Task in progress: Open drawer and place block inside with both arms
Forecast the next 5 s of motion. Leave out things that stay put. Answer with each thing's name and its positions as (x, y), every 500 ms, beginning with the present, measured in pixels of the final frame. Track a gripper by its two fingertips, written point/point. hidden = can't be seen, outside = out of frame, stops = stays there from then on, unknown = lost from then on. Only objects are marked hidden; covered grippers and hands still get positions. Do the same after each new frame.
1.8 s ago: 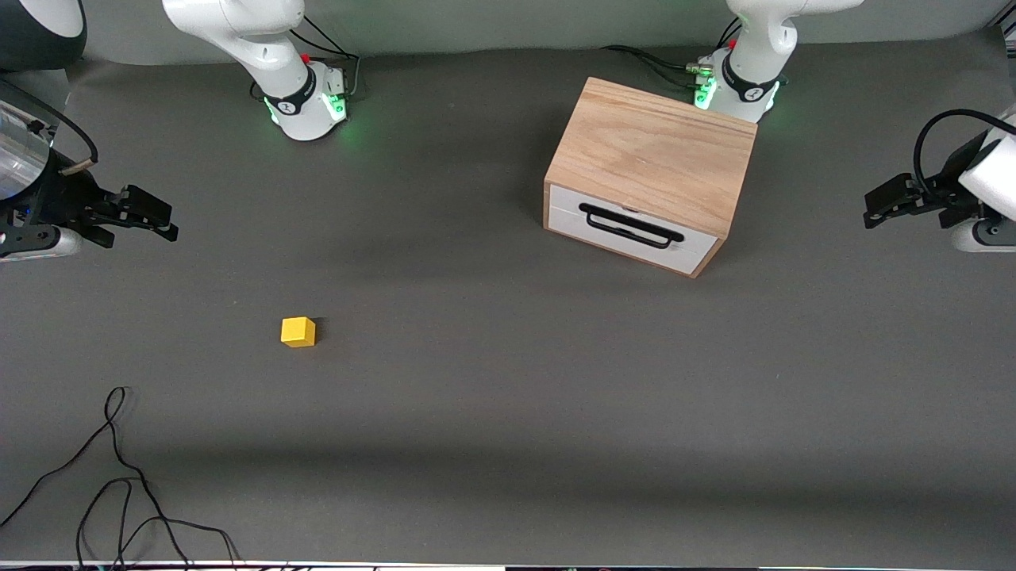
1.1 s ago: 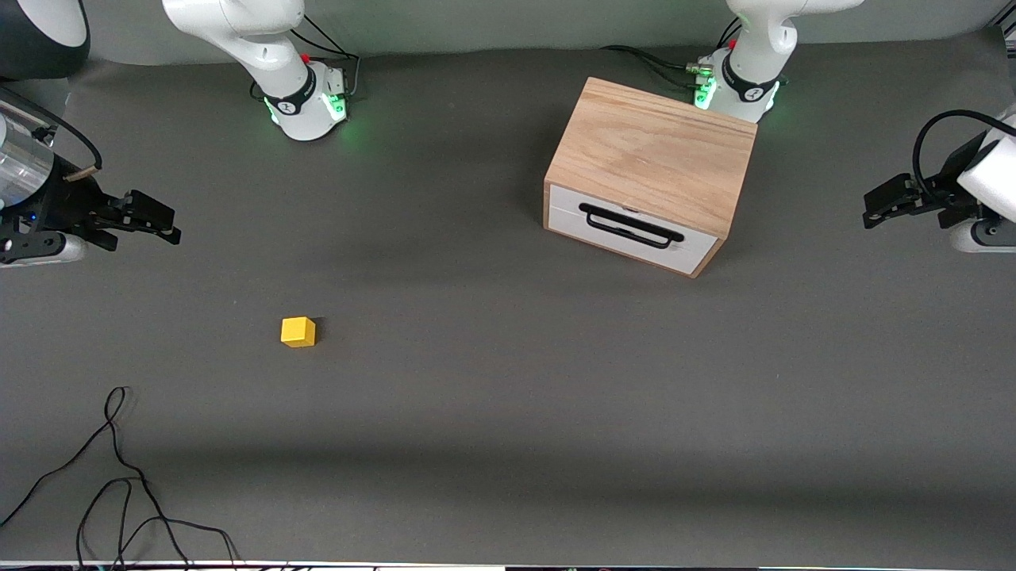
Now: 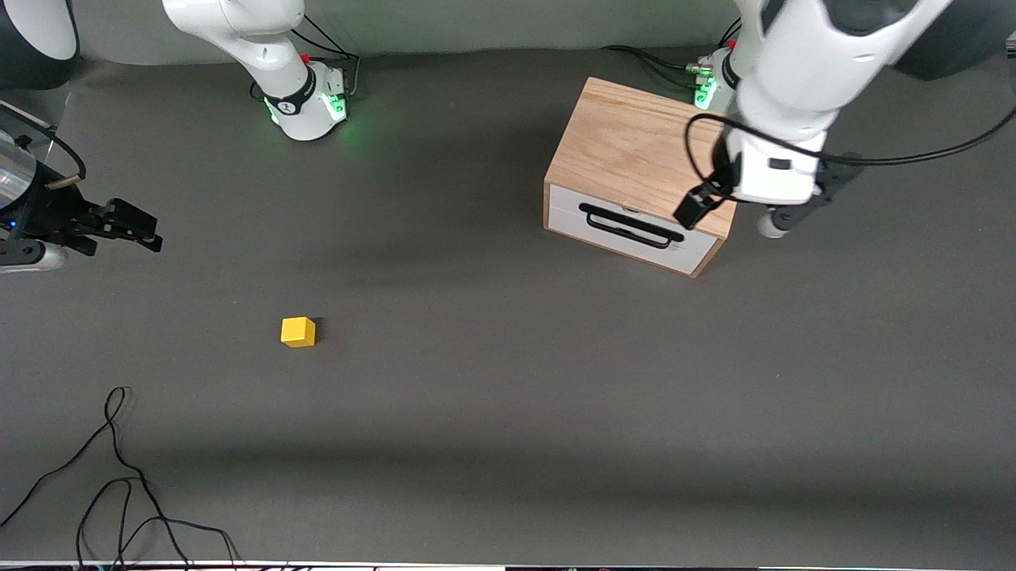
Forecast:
white-fronted wooden drawer: (643, 198) (643, 198) (643, 198) (643, 198) (643, 198) (643, 198) (643, 198) (643, 198) (642, 201) (637, 212) (630, 226)
robot's left gripper: (687, 224)/(733, 187) (653, 223)/(683, 175) (634, 235)/(662, 188) (625, 277)/(650, 233) (624, 286)/(647, 244) (619, 276)/(640, 234) (609, 269)/(629, 228) (609, 270)/(628, 230) (605, 277)/(624, 237) (597, 294)/(617, 254) (591, 312)/(611, 271)
robot's right gripper: (98, 250)/(157, 246) (100, 252)/(160, 249) (121, 259)/(179, 254) (128, 262)/(186, 257) (141, 262)/(199, 258) (147, 264)/(204, 260) (152, 280)/(208, 277) (179, 320)/(232, 315) (219, 335)/(266, 330) (245, 328)/(288, 324) (269, 330)/(309, 326)

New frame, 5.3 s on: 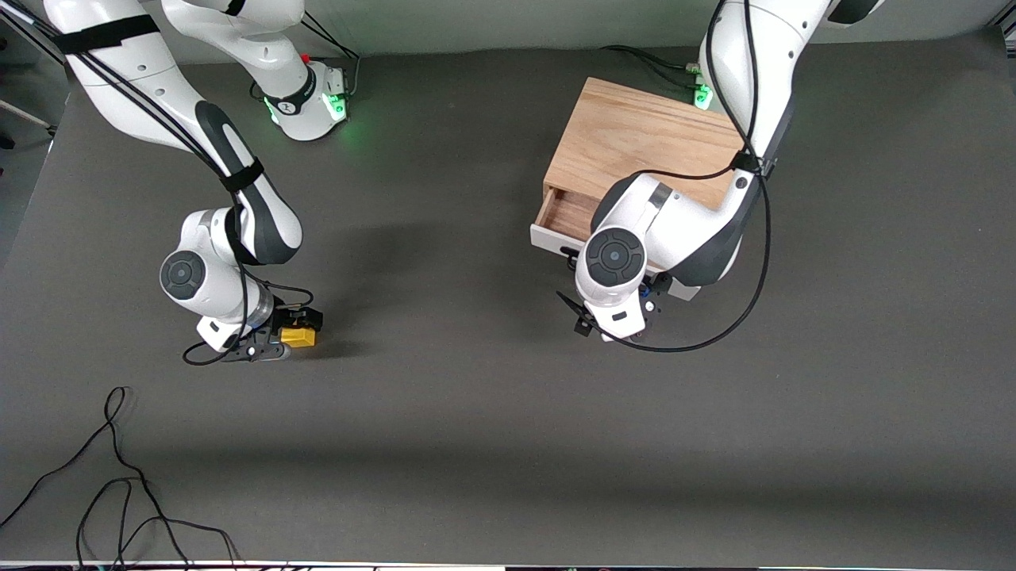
yellow block: (299, 332) (299, 332) (301, 333) (265, 322) (235, 311) (340, 281) (466, 267) (528, 262) (557, 258) (587, 253) (595, 253)
white-fronted wooden drawer: (627, 233) (621, 246) (616, 259) stops
robot's left gripper: (587, 320)/(607, 279) (581, 334)/(600, 293) (574, 354)/(594, 313) (631, 356)/(655, 310) (759, 295)/(801, 253) (850, 244)/(907, 220) (878, 216)/(945, 207) (881, 214)/(952, 212) (871, 220)/(942, 220) stops
robot's right gripper: (277, 330)/(316, 327) (286, 331)/(312, 329) (291, 332)/(314, 329) (267, 325)/(293, 322) (221, 306)/(252, 304) (327, 268)/(361, 269) (459, 259)/(491, 265) (541, 246)/(571, 253) (576, 237)/(603, 244) stops

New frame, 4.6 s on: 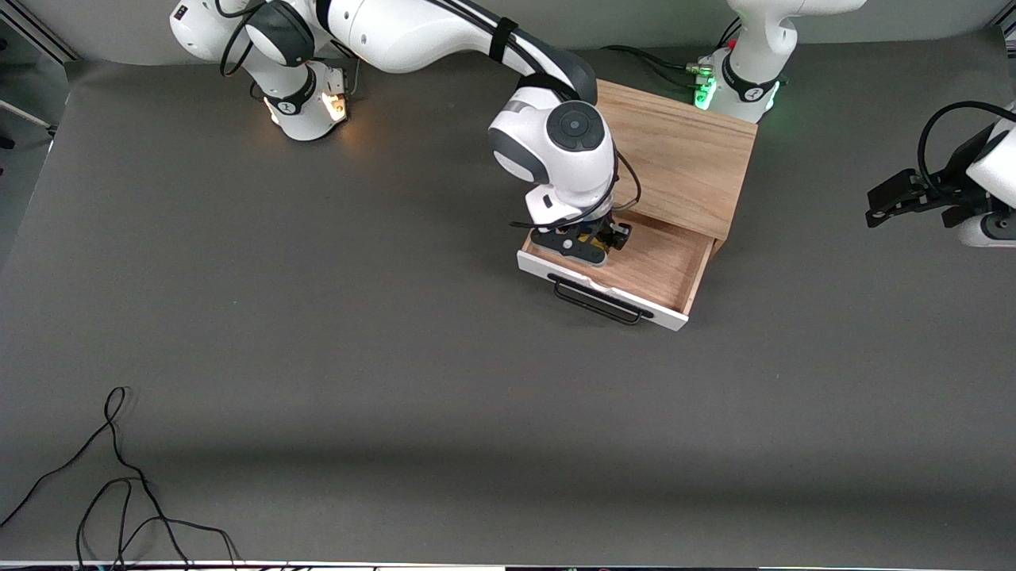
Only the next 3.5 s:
robot's right gripper: (580, 241)/(605, 249) (580, 237)/(609, 247) (575, 231)/(619, 247) (517, 224)/(569, 241) (380, 244)/(437, 256) (196, 240)/(254, 244) (113, 230)/(172, 231) (111, 241)/(171, 238)

